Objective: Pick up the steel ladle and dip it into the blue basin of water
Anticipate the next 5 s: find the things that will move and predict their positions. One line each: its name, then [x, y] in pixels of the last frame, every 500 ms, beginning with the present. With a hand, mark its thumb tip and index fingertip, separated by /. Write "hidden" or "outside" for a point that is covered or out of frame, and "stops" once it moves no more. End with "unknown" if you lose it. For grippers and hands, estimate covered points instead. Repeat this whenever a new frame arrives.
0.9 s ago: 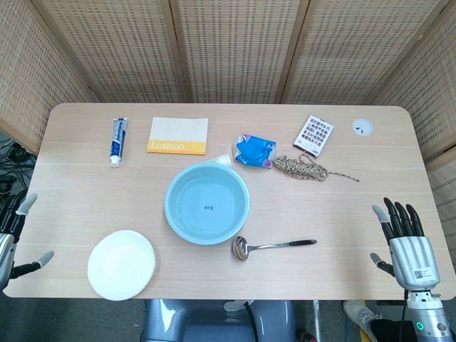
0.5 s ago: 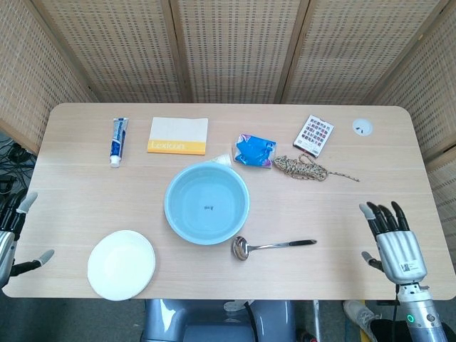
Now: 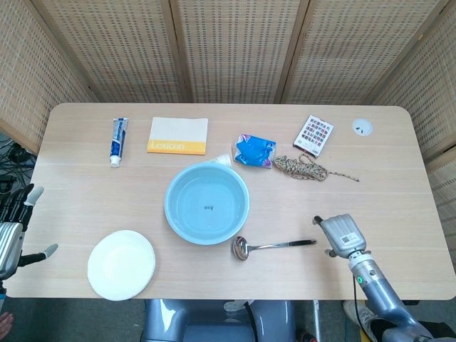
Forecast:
steel ladle with black handle: [273, 247] [273, 247] [273, 247] [273, 247] [273, 247] [273, 248] [275, 253] [275, 261] [273, 257] [266, 245] [246, 214]
left robot hand: [57, 245]/[42, 187] [60, 245]/[47, 188] [59, 245]/[46, 188] [59, 245]/[46, 188] [59, 245]/[45, 187] [60, 245]/[47, 188] [61, 246]/[48, 188] [63, 245]/[51, 188] [65, 245]/[53, 188] [66, 242]/[55, 185] [64, 239]/[52, 182]
right robot hand: [326, 252]/[314, 222] [301, 249]/[294, 231] [294, 250]/[287, 234] [296, 249]/[289, 237] [297, 247]/[291, 238] [297, 247]/[292, 239] [300, 249]/[295, 242] [301, 256]/[296, 248] [300, 252]/[296, 243] [296, 235]/[292, 226] [276, 205]/[272, 196]

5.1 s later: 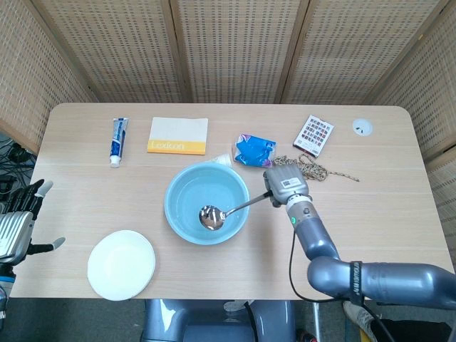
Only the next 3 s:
steel ladle with black handle: [242, 207] [229, 187] [226, 180] [221, 189] [218, 198] [217, 203] [221, 199]
right robot hand: [272, 199]/[268, 190] [253, 181]/[248, 174] [243, 173]/[237, 166] [247, 164]/[235, 163] [253, 170]/[240, 171] [257, 179]/[245, 178] [259, 183]/[244, 183]

